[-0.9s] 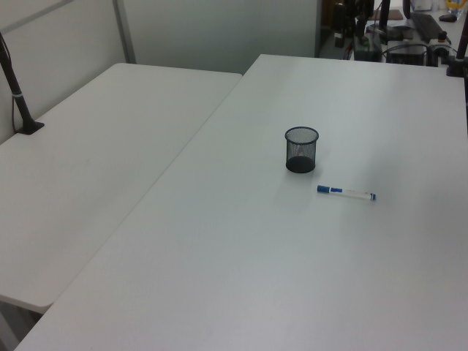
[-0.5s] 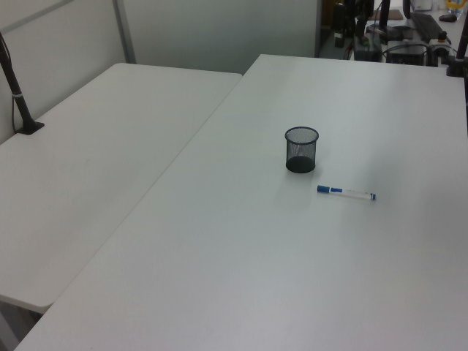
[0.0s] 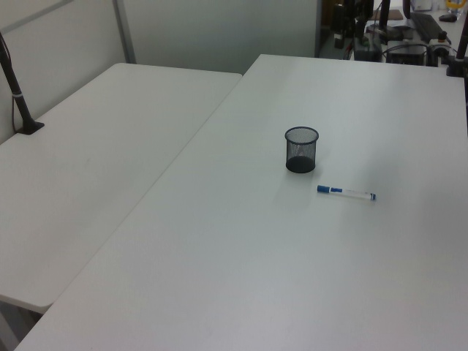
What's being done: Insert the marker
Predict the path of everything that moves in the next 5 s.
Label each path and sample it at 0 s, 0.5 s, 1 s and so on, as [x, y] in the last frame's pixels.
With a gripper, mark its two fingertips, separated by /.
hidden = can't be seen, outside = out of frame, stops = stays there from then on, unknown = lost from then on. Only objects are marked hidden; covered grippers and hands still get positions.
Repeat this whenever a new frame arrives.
blue and white marker: [347, 193] [347, 193] [347, 193] [347, 193] [347, 193] [347, 193] [347, 193] [346, 193] [345, 194] [347, 178] [340, 142]
gripper: [358, 38]/[340, 48] [347, 63]/[331, 75] [339, 103]/[328, 120] [338, 147]/[330, 167] [337, 175]/[332, 194] [334, 188]/[333, 193] [333, 189]/[332, 193] [332, 188]/[330, 196] [332, 191]/[331, 195] [332, 183]/[330, 187] [331, 137]/[330, 139]

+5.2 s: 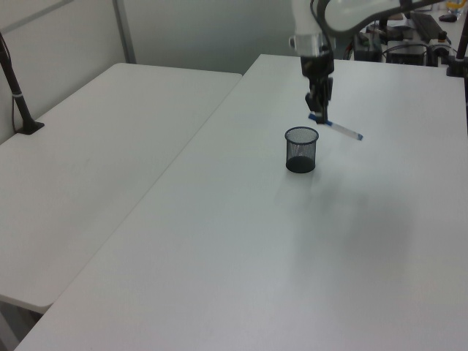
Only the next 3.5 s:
blue and white marker: [336, 127] [306, 101] [292, 109] [293, 122] [297, 145] stops
gripper: [323, 121]/[321, 123] [295, 85]/[292, 86] [285, 99]/[281, 101] [286, 110]/[283, 113] [293, 107]/[280, 119] [320, 91]/[305, 105] [347, 67]/[334, 81] [354, 57]/[339, 69]

